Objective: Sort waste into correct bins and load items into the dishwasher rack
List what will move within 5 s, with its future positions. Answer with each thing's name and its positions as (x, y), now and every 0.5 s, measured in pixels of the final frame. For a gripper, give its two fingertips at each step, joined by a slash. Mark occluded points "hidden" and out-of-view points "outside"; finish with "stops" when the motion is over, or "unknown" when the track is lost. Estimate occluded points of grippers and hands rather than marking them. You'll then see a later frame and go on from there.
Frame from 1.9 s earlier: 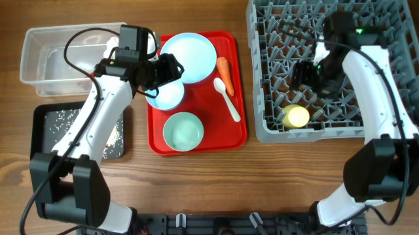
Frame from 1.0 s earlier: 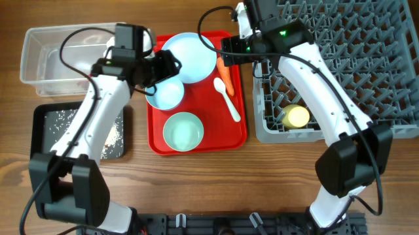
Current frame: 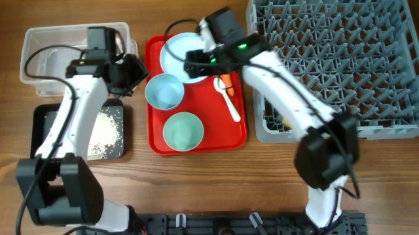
light blue bowl: (164, 92) (164, 92) (164, 92) (167, 93) (205, 41) (245, 16) (277, 12) (294, 7) (290, 4) (286, 5) (275, 23)
robot's left gripper: (133, 83)/(147, 71) (99, 73)/(118, 56) (94, 77)/(119, 54) stops
robot's right gripper: (185, 66)/(206, 64) (174, 84)/(192, 85) (183, 86)/(188, 86) (187, 89)/(187, 89) (227, 35)/(227, 35) outside (312, 0)/outside outside outside outside (259, 12)/outside

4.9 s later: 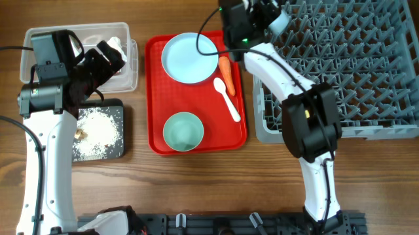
light blue bowl: (276, 21) (271, 31) (271, 31) (271, 31) (271, 31) (271, 31) (271, 31) (271, 31) (271, 31) (271, 31) (273, 27)
green bowl: (183, 131) (183, 131) (183, 131) (183, 131) (183, 131) (200, 116) (242, 79) (285, 44) (308, 50) (298, 61) hidden
robot's right gripper: (265, 11)/outside (255, 12)/outside (216, 64)/(236, 52) (189, 124)/(204, 122) (193, 125)/(207, 126) (203, 127)/(204, 127) (217, 100)/(218, 100) (319, 50)/(319, 51) (316, 54)/(316, 54) (306, 62)/(307, 62) (287, 80)/(296, 75)

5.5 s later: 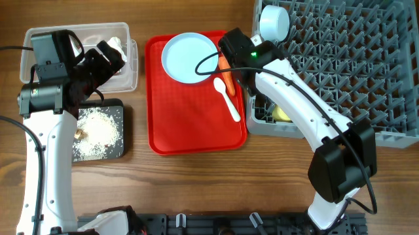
yellow cup: (286, 112) (286, 112) (286, 112) (286, 112) (286, 112) (287, 112) (290, 114) (295, 116) stops
robot's right gripper: (262, 78)/(291, 62) (220, 75)/(245, 63) (232, 102)/(244, 99) (239, 102)/(251, 100) (237, 100)/(251, 98) (237, 103)/(250, 100) (242, 107)/(256, 104) (246, 107)/(260, 105) (243, 99)/(259, 96) (223, 56)/(243, 52) (216, 60)/(233, 55)

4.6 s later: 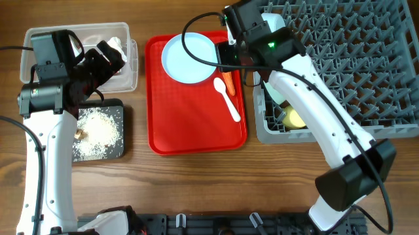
light blue plate: (189, 58) (189, 58) (189, 58) (189, 58) (188, 58) (181, 62) (177, 74) (210, 40) hidden hidden (313, 48)
robot's right gripper: (221, 53)/(240, 48) (215, 60)/(233, 55) (205, 50)/(224, 47) (203, 65)/(218, 69) (204, 65)/(213, 68) (203, 73)/(203, 73) (206, 74)/(206, 74) (227, 33)/(228, 33) (362, 16)/(362, 16) (359, 25)/(359, 25) (340, 32)/(340, 31)

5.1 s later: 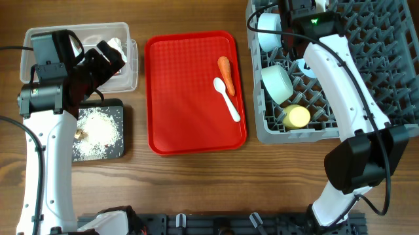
white plastic spoon: (227, 99) (227, 99) (227, 99) (227, 99) (227, 99) (227, 99) (227, 99) (227, 99) (225, 99) (229, 102) (288, 83)
robot's right gripper: (340, 32)/(340, 31) (314, 34)/(346, 26) (283, 33)/(320, 23) (225, 65)/(253, 52) (217, 99)/(235, 88) (217, 97)/(234, 87) (219, 99)/(233, 91) (218, 95)/(229, 88) (222, 94)/(224, 93) (225, 97)/(226, 96) (246, 62)/(248, 61)

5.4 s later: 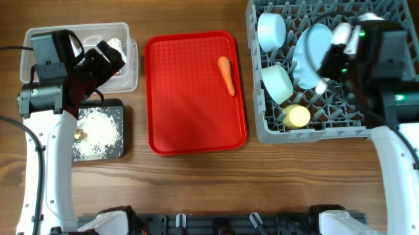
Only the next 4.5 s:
white plastic spoon: (335, 67) (349, 84) (340, 90) (328, 99) (319, 104) stops
robot's left gripper: (93, 77)/(119, 54) (93, 77)/(119, 54) (93, 77)/(119, 54) (93, 77)/(119, 54) (93, 77)/(119, 54) (93, 77)/(119, 54) (92, 71)/(117, 49) (91, 64)/(116, 42) (175, 47)/(202, 36) (205, 48)/(235, 45)
robot's right gripper: (338, 53)/(341, 54) (358, 75)/(360, 77) (352, 87)/(353, 89) (346, 74)/(357, 105) (337, 74)/(353, 103) (357, 62)/(374, 96) (370, 60)/(392, 95) (368, 65)/(391, 100) (367, 68)/(391, 103) (367, 72)/(390, 106)

